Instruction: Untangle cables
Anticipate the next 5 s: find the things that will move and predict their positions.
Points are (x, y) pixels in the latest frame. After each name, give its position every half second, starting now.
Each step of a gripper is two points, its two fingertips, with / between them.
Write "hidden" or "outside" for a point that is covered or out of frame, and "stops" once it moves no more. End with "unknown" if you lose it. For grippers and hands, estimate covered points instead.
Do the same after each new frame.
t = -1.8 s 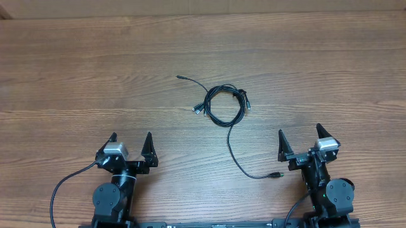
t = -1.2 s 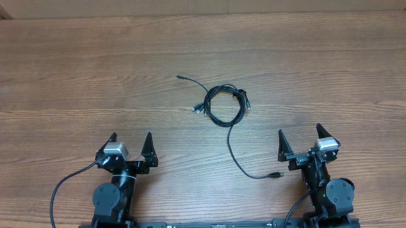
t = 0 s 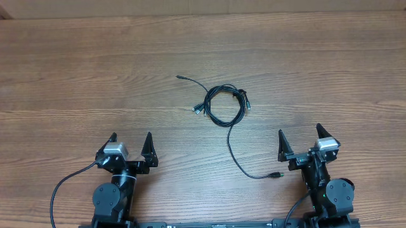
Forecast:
robot's left gripper: (117, 134)/(149, 133) (117, 134)/(149, 133) (117, 134)/(149, 133) (117, 134)/(149, 133) (117, 134)/(149, 133) (117, 134)/(149, 133) (124, 131)/(158, 138) (105, 119)/(151, 140) (145, 86)/(177, 103) (163, 100)/(188, 96) (168, 120)/(191, 107)

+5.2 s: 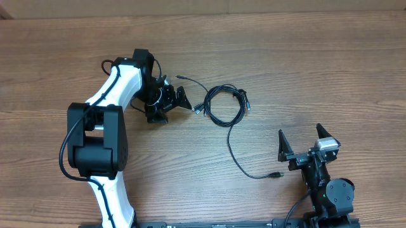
black coiled cable bundle: (226, 111) (226, 111) (226, 111) (226, 111) (226, 111) (226, 111) (226, 111) (226, 111) (226, 111) (226, 111) (217, 121)
robot's left gripper: (169, 120)/(191, 108) (169, 119)/(191, 107) (163, 119)/(187, 107) (163, 108)/(186, 99) (175, 104)/(175, 104) (182, 103)/(182, 103) (177, 102)/(178, 102) stops
robot's right gripper: (282, 132)/(316, 125) (282, 132)/(316, 125) (282, 132)/(316, 125) (283, 131)/(316, 126) (281, 131)/(307, 129) (307, 124)/(340, 127) (264, 98)/(292, 104) (248, 106)/(251, 108) (219, 111)/(225, 113) (210, 111)/(218, 113) (204, 120)/(204, 120)

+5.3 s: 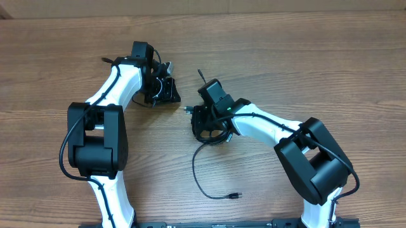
robot's left gripper: (175, 101)/(180, 100) (175, 101)/(180, 100) (181, 102)/(189, 101) (192, 109)/(198, 110) (189, 114)/(195, 116) (189, 116)/(194, 118) (186, 111)/(189, 111) (172, 104)/(177, 103) stops
robot's right gripper: (194, 123)/(195, 123) (191, 122)/(198, 122) (218, 117)/(225, 120) (220, 111)/(227, 115) (220, 111)/(227, 114) (218, 103)/(224, 106) (210, 91)/(218, 94) (202, 82)/(210, 84) (196, 75)/(204, 75) (190, 58)/(204, 57) (187, 75)/(199, 72)

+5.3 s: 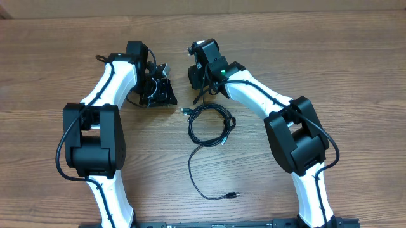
black coiled cable bundle: (209, 130) (209, 132) (209, 133) (208, 134) (206, 136) (205, 136) (206, 133) (208, 129) (210, 126) (212, 124) (213, 121)
robot's left gripper: (171, 104)/(177, 102) (171, 105)/(176, 104) (174, 107)/(181, 105) (185, 110)/(193, 109) (187, 111)/(196, 111) (189, 113)/(197, 113) (189, 116)/(193, 117) (191, 115)/(191, 115) (187, 110)/(187, 110) (194, 107)/(194, 107) (195, 106)/(195, 106)
robot's right gripper: (194, 75)/(198, 74) (206, 85)/(206, 85) (213, 108)/(213, 108) (215, 124)/(215, 124) (209, 120)/(209, 120) (212, 125)/(212, 125) (211, 128)/(211, 128) (207, 110)/(207, 110) (217, 98)/(217, 98) (204, 106)/(204, 106) (200, 106)/(211, 109)

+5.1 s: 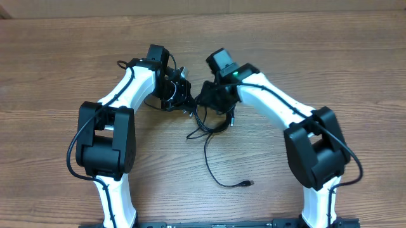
robot's right gripper: (200, 103)/(211, 107) (198, 127)/(212, 130) (185, 143)/(201, 145) (185, 128)/(199, 131) (185, 114)/(198, 117) (207, 105)/(217, 108) (235, 93)/(251, 102) (208, 113)/(214, 117) (196, 128)/(204, 137) (197, 123)/(204, 132) (201, 129)/(203, 132)

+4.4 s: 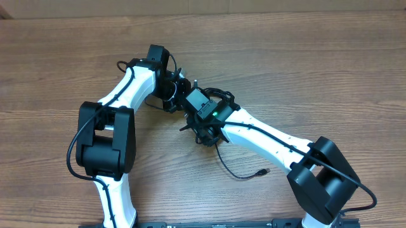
robot's left gripper: (197, 106)/(198, 106) (197, 106)/(198, 106) (198, 105)/(198, 105) (196, 104)/(196, 104) (193, 104)/(193, 104) (190, 106)/(190, 106) (198, 105)/(198, 105) (205, 106)/(205, 106) (205, 106)/(205, 106) (200, 106)/(200, 106) (189, 107)/(200, 108)
robot's right gripper: (197, 124)/(204, 134) (200, 128)/(204, 133) (202, 128)/(202, 128) (212, 109)/(212, 109) (234, 105)/(234, 105) (240, 94)/(240, 94) (238, 98)/(238, 98) (232, 101)/(232, 101) (218, 118)/(231, 126) (214, 125)/(230, 133) (238, 109)/(250, 114)

